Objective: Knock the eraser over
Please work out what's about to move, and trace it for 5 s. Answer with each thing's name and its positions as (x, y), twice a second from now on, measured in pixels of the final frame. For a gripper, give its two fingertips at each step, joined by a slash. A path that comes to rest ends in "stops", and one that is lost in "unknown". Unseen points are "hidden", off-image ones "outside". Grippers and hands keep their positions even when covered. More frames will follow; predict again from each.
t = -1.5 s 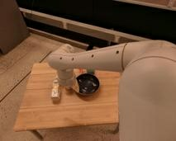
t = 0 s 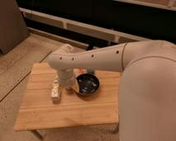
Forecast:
robot's right gripper: (61, 93)/(78, 91) (61, 93)/(78, 91) (63, 86)/(80, 84) (65, 81)/(82, 80) (68, 78)/(84, 77) (75, 70)/(90, 70) (74, 65)/(88, 64) (73, 64)/(87, 64) (71, 64)/(84, 63) (66, 62)/(79, 60) (65, 66)/(77, 64)

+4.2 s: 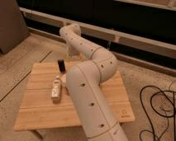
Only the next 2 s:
black eraser: (62, 66) (62, 66) (61, 65) (62, 64) (64, 63)
robot's right gripper: (69, 63)/(82, 62) (64, 63)/(77, 61) (65, 66)/(77, 63) (65, 59)/(77, 56) (61, 58)/(73, 55)

